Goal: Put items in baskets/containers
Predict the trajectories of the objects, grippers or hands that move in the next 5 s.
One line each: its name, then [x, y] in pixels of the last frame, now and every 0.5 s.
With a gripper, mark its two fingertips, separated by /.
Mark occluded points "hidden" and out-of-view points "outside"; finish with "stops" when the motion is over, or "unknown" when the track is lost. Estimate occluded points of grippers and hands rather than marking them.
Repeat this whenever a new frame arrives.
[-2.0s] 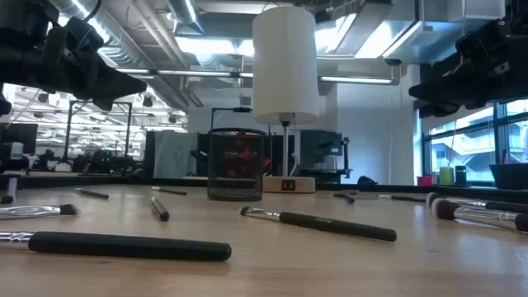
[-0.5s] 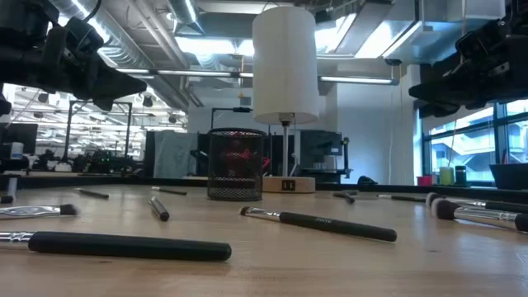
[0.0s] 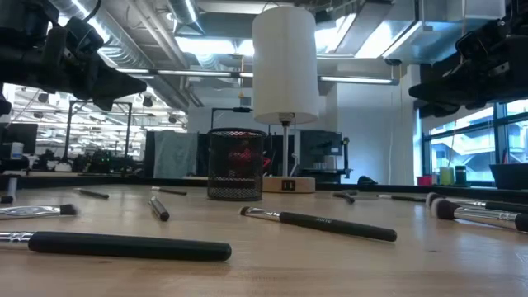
thin black makeup brush: [404, 198] [404, 198] [404, 198] [404, 198] [404, 198] [404, 198] [402, 198] [401, 198] [369, 165] [288, 82] [237, 101]
robot's left gripper: [146, 89]/[146, 88] [146, 89]/[146, 88] [146, 89]/[146, 88] [151, 77]/[151, 76] [143, 52]/[143, 52] [148, 68]/[149, 68] [152, 98]/[152, 98] [152, 98]/[152, 98] [152, 99]/[152, 99] [151, 103]/[152, 103] [149, 107]/[149, 107]
robot's right gripper: [412, 94]/[412, 94] [412, 94]/[412, 94] [410, 72]/[410, 73] [405, 126]/[405, 127] [379, 139]/[382, 142] [385, 184]/[390, 184] [395, 215]/[400, 213] [401, 218]/[402, 218] [372, 164]/[373, 165] [279, 52]/[279, 53] [222, 87]/[223, 88]

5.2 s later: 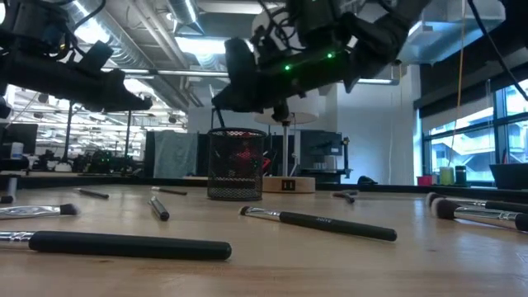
thin black makeup brush: [220, 119] [231, 163] stops
thin black makeup brush: [169, 191] [169, 191] [169, 191] [169, 190] [169, 190] [168, 190] [183, 174] [201, 154] [219, 134] [228, 143] [233, 158]
robot's left gripper: [149, 109]/[149, 109] [151, 117]/[152, 119] [171, 137]/[169, 142] [168, 173]/[157, 178] [154, 195]/[141, 197] [146, 196]/[145, 196] [169, 126]/[168, 127] [201, 82]/[199, 83] [218, 110]/[216, 111] [224, 111]/[217, 116] [227, 72]/[218, 87]
robot's right gripper: [213, 102]/[216, 104] [225, 85]/[231, 90] [284, 65]/[288, 70] [305, 71]/[307, 76] [321, 90]/[322, 95] [325, 92]/[326, 97] [326, 90]/[326, 96] [325, 89]/[326, 95] [325, 90]/[326, 96] [327, 93]/[328, 98] [329, 96]/[330, 101]

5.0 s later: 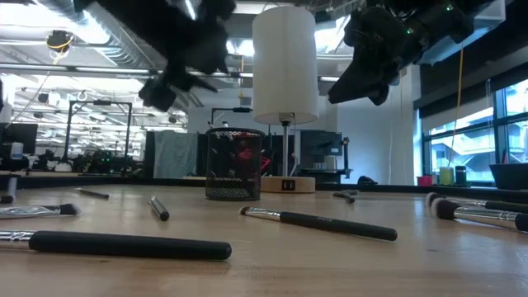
thin black makeup brush: [92, 194] [92, 194] [92, 194] [92, 194] [94, 193] [97, 193] [108, 179] [129, 144] [161, 109] [200, 87] [219, 106]
robot's left gripper: [227, 72]/[218, 87] [154, 82]/[147, 81] [93, 157]/[81, 158] [101, 168]/[87, 169] [94, 183]/[78, 185] [84, 194]/[74, 195] [84, 190]/[83, 190] [109, 159]/[107, 160] [156, 94]/[154, 96] [204, 71]/[203, 72] [219, 98]/[217, 99]
robot's right gripper: [329, 96]/[330, 101] [332, 101]/[333, 106] [332, 100]/[332, 106] [333, 102]/[333, 107] [335, 104]/[335, 109] [336, 105]/[336, 110] [336, 106]/[336, 110] [336, 105]/[336, 110] [340, 114]/[341, 118] [346, 123]/[348, 125] [346, 124]/[348, 125]

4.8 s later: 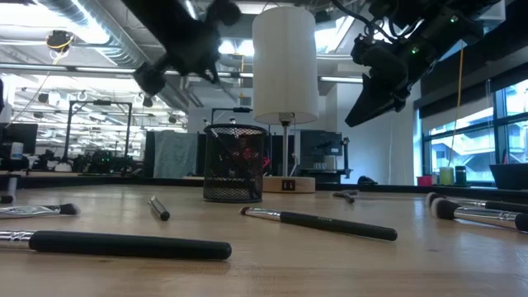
thin black makeup brush: [217, 86] [224, 133] [232, 162] stops
round-tipped black makeup brush: [2, 200] [2, 200] [2, 200] [2, 200] [2, 200] [2, 200] [2, 200] [3, 200] [4, 200] [41, 172] [177, 59]
robot's left gripper: [217, 81]/[216, 83] [221, 108]/[218, 110] [229, 100]/[217, 108] [225, 78]/[218, 90] [190, 74]/[191, 73] [63, 109]/[70, 106] outside outside outside [61, 168]/[65, 168] [183, 57]/[185, 57]

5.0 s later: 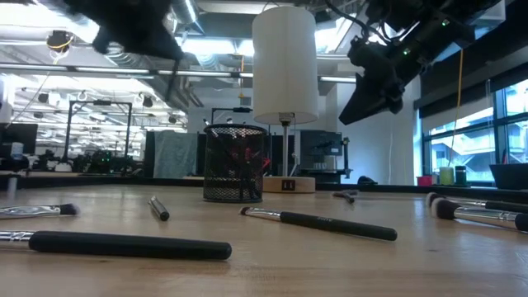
round-tipped black makeup brush: [177, 59] [228, 90] [236, 131] [235, 158] stops
black and silver makeup brush: [159, 209] [159, 209] [159, 209] [159, 209] [159, 209] [159, 209] [161, 208] [166, 203] [182, 171] [234, 86] [235, 112]
robot's left gripper: [183, 57]/[185, 57] [237, 81]/[240, 79] [238, 94]/[244, 91] [244, 68]/[252, 62] [173, 121]/[175, 117] [176, 136]/[163, 137] [162, 197]/[146, 204] [144, 212]/[137, 215] [175, 160]/[171, 163] [228, 70]/[226, 73] [220, 89]/[217, 90]
robot's right gripper: [340, 121]/[343, 123] [345, 126]/[348, 128] [348, 128]/[350, 130] [348, 128]/[350, 130] [355, 140]/[358, 142] [358, 146]/[361, 148] [358, 146]/[361, 148] [358, 146]/[361, 148] [362, 148]/[365, 150] stops

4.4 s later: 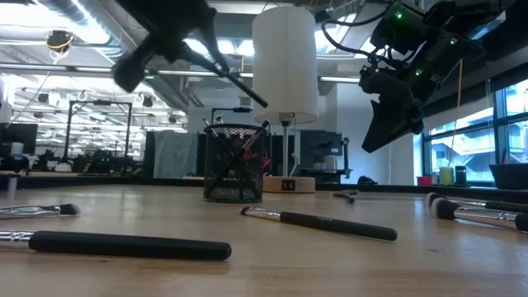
black and silver makeup brush: [234, 81] [235, 107] [235, 133] [235, 158] stops
small black makeup brush: [347, 197] [347, 197] [347, 197] [347, 197] [347, 197] [347, 197] [347, 197] [347, 197] [342, 198] [335, 200] [330, 201]
small black makeup brush: [346, 193] [346, 193] [346, 193] [346, 193] [346, 193] [346, 193] [346, 193] [346, 193] [338, 194] [329, 196] [321, 197]
robot's left gripper: [227, 71]/[225, 74] [220, 87]/[217, 88] [221, 90]/[216, 93] [227, 83]/[215, 94] [201, 113]/[197, 121] [188, 69]/[189, 72] [179, 110]/[183, 110] [170, 127]/[172, 126] [168, 124]/[170, 124] [168, 116]/[171, 119] [168, 116]/[171, 118]
robot's right gripper: [363, 150]/[367, 152] [363, 150]/[366, 152] [364, 150]/[366, 152] [363, 150]/[366, 152] [353, 141]/[358, 144] [350, 169]/[358, 174] [349, 172]/[363, 176] [338, 204]/[355, 206] [367, 219]/[369, 218] [351, 201]/[352, 201] [292, 113]/[293, 114]

